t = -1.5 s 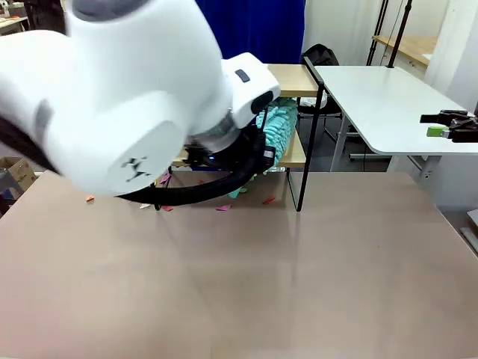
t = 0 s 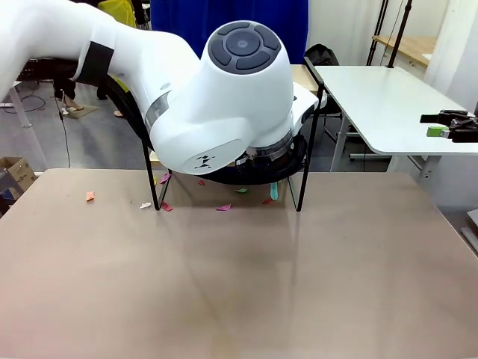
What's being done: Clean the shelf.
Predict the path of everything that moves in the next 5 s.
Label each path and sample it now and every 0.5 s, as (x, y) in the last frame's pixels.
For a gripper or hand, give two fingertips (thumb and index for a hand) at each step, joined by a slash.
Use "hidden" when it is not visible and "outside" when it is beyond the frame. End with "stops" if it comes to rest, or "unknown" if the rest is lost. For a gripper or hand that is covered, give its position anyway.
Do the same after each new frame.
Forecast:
teal microfiber duster: (276, 150) (231, 152) (185, 154) (140, 149) (145, 144) (158, 148) (151, 181) (112, 235) (96, 253) (95, 256) (95, 257)
two-tier wooden shelf: (231, 124) (231, 124) (231, 124) (212, 126) (205, 126) stops
magenta paper scrap: (165, 178) hidden hidden (151, 178) (151, 178) (151, 178) hidden (151, 178) stops
robot's left gripper: (281, 179)/(275, 179) (260, 185)/(255, 185) (199, 192)/(194, 191) (111, 185)/(105, 184) (120, 172)/(113, 169) (130, 172)/(124, 169) (94, 197)/(91, 192) (15, 239)/(16, 232) outside stops

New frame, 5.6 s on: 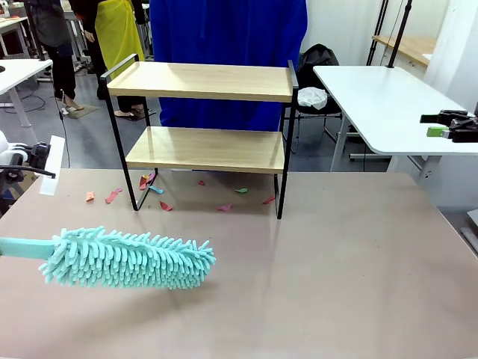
teal microfiber duster: (95, 257) (95, 257) (95, 257) (95, 257) (97, 255) (152, 236) (180, 225) (208, 215) (233, 205) (246, 200) (256, 198)
robot's left gripper: outside outside outside outside outside (81, 256)/(78, 251) (147, 245)/(143, 241) (158, 243)/(153, 240) (215, 239)/(209, 237) (246, 232)/(241, 232) (265, 230)/(260, 231)

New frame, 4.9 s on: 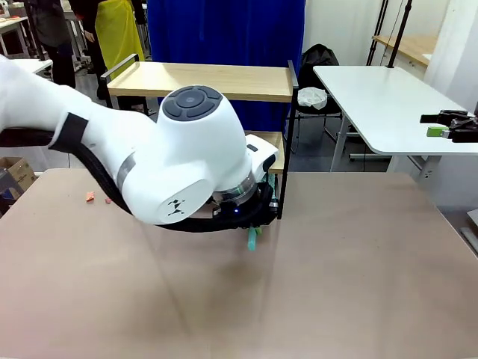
teal microfiber duster: (256, 196) (258, 206) (258, 212) (220, 212) (153, 212) (153, 207) (148, 205) (125, 213) (103, 221) (97, 221) (101, 217)
robot's left gripper: (262, 230)/(256, 231) (272, 242)/(267, 243) (274, 251)/(269, 252) (230, 252)/(225, 252) (147, 254)/(142, 253) (132, 246)/(127, 245) (138, 238)/(133, 237) (134, 240)/(128, 238) (34, 264)/(31, 258) (15, 214)/(14, 206) (6, 224)/(5, 215)

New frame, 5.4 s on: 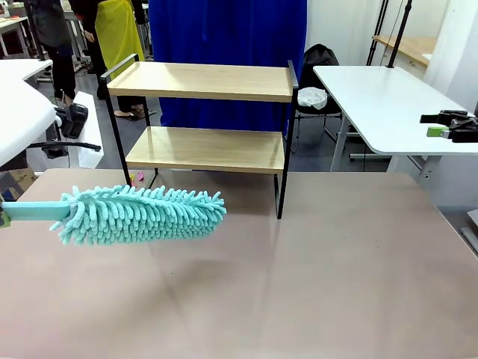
teal microfiber duster: (105, 214) (141, 205) (181, 197) (232, 189) (253, 186) stops
robot's left gripper: (3, 223)/(2, 215) (9, 219)/(9, 211) (113, 208)/(113, 201) (172, 195)/(171, 190) (168, 197)/(168, 192) (168, 197)/(169, 192) (168, 197)/(168, 192) (168, 197)/(168, 192) (168, 197)/(168, 191) (168, 197)/(168, 191) (165, 206)/(165, 174)
robot's right gripper: (421, 120)/(428, 131) (419, 115)/(429, 127) (401, 78)/(432, 90) (364, 108)/(394, 119) (364, 110)/(394, 121) (354, 158)/(377, 176) (336, 172)/(356, 193) (314, 175)/(329, 192) (310, 180)/(319, 191) (311, 184)/(315, 189) (312, 187)/(316, 191)

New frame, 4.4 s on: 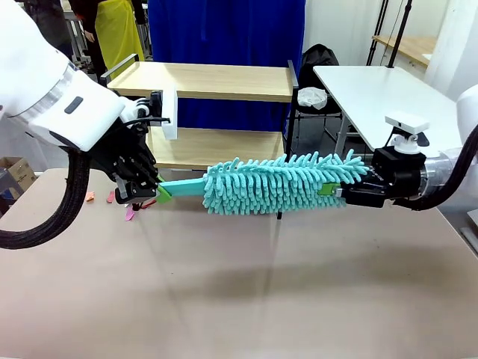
teal microfiber duster: (250, 185) (250, 187) (250, 188) (250, 186) (263, 157) (321, 35) (391, 26) (405, 64) (420, 102) (426, 114) (426, 114)
robot's left gripper: (168, 197)/(168, 191) (164, 209)/(165, 175) (165, 166)/(163, 130) (57, 123)/(70, 88) (8, 138)/(28, 105) (16, 131)/(34, 98) (15, 133)/(33, 101) stops
robot's right gripper: (311, 183)/(315, 189) (312, 187)/(316, 191) (312, 187)/(316, 191) (312, 187)/(316, 192) (316, 171)/(319, 176) (372, 32)/(373, 36) (467, 22)/(462, 23) outside/(472, 82) (451, 126)/(445, 127) stops

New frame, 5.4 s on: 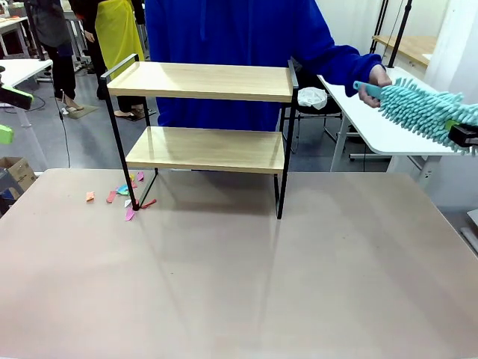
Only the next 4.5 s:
teal microfiber duster: (424, 114) (424, 114) (423, 114) (422, 114) (421, 112) (420, 116) (423, 115) (367, 137) (300, 156) hidden
human hand: (388, 85)/(375, 105) (389, 87)/(374, 106) (389, 87)/(373, 106) (387, 87)/(372, 106) (386, 87)/(371, 106) (386, 91)/(370, 108) (388, 91)/(373, 109) (342, 120)/(332, 129) (302, 136)/(296, 140) outside
robot's right gripper: (451, 123)/(446, 123) (456, 123)/(444, 124) (465, 123)/(439, 124) outside outside stops

